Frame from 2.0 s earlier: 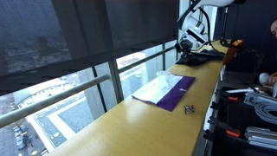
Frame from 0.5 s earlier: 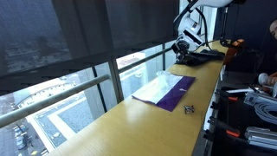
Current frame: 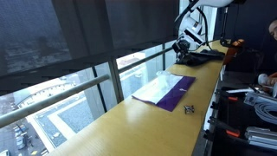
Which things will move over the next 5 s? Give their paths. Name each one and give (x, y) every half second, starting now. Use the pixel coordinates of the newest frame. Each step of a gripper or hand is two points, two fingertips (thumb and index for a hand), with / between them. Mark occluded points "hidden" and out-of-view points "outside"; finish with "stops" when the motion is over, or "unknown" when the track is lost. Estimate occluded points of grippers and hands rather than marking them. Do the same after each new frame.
human hand: (265, 79)/(263, 84) (265, 79)/(263, 84) (268, 79)/(265, 84) (268, 79)/(266, 84) (269, 77)/(267, 83) stops

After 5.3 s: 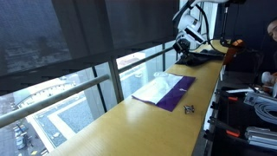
human hand: (269, 77)/(267, 82) (268, 78)/(265, 83) (267, 78)/(265, 84) (267, 79)/(265, 85) (267, 79)/(265, 85) (267, 79)/(264, 85) (266, 79)/(264, 85) (267, 77)/(264, 83) (268, 74)/(266, 79) (272, 72)/(269, 77) (274, 73)/(271, 77)
gripper: (184, 59)/(184, 59) (183, 60)/(183, 60) (183, 60)/(182, 60) (182, 61)/(182, 61) (181, 63)/(181, 63) (181, 64)/(180, 64) (182, 65)/(178, 63) (184, 66)/(173, 59) (184, 68)/(172, 60) (177, 63)/(166, 55) (180, 65)/(170, 60)

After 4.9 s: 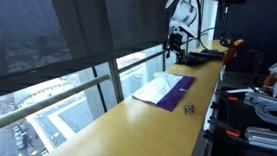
gripper: (180, 64)/(169, 58) (178, 67)/(168, 63) (182, 74)/(171, 71) (184, 81)/(174, 79) (181, 79)/(171, 79) (178, 79)/(169, 79) (174, 78)/(166, 77) (172, 74)/(165, 74) (172, 74)/(165, 73) (172, 76)/(165, 76) (172, 77)/(165, 77)

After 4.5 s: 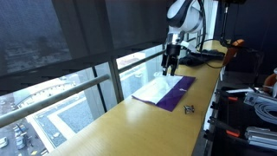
human hand: (275, 75)/(275, 79) (275, 74)/(274, 78) (275, 73)/(273, 77) (275, 72)/(273, 76) (275, 73)/(274, 77) (275, 72)/(273, 76) (273, 72)/(271, 75) (275, 72)/(272, 76) (275, 73)/(273, 77) (275, 73)/(273, 77) (274, 72)/(271, 76)
gripper: (172, 76)/(165, 76) (172, 77)/(165, 77) (172, 76)/(166, 76) (171, 73)/(165, 73) (170, 72)/(164, 72) (169, 73)/(162, 73) (169, 71)/(163, 71) (169, 69)/(163, 69) (168, 71)/(162, 71) (167, 72)/(161, 73) (169, 71)/(163, 72)

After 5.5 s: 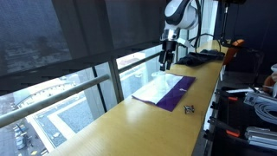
human hand: (275, 72)/(272, 76) (275, 72)/(274, 76) (275, 72)/(272, 76) (274, 72)/(271, 76) (273, 72)/(270, 76) (273, 71)/(270, 75) (272, 70)/(269, 74) (270, 67)/(267, 71) (269, 65)/(266, 69) (272, 68)/(269, 72) (273, 69)/(270, 73)
gripper: (168, 70)/(162, 71) (166, 71)/(161, 72) (165, 71)/(160, 72) (166, 71)/(161, 72) (166, 70)/(161, 72) (166, 70)/(161, 71) (165, 68)/(160, 70) (163, 64)/(158, 65) (163, 58)/(158, 58) (163, 57)/(157, 58) (160, 61)/(155, 62)

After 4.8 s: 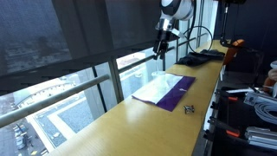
gripper: (161, 59)/(156, 60) (161, 63)/(156, 64) (162, 64)/(157, 65) (163, 64)/(157, 65) (163, 63)/(158, 64) (163, 61)/(158, 61) (163, 58)/(158, 59) (162, 60)/(157, 61) (163, 62)/(158, 63) stops

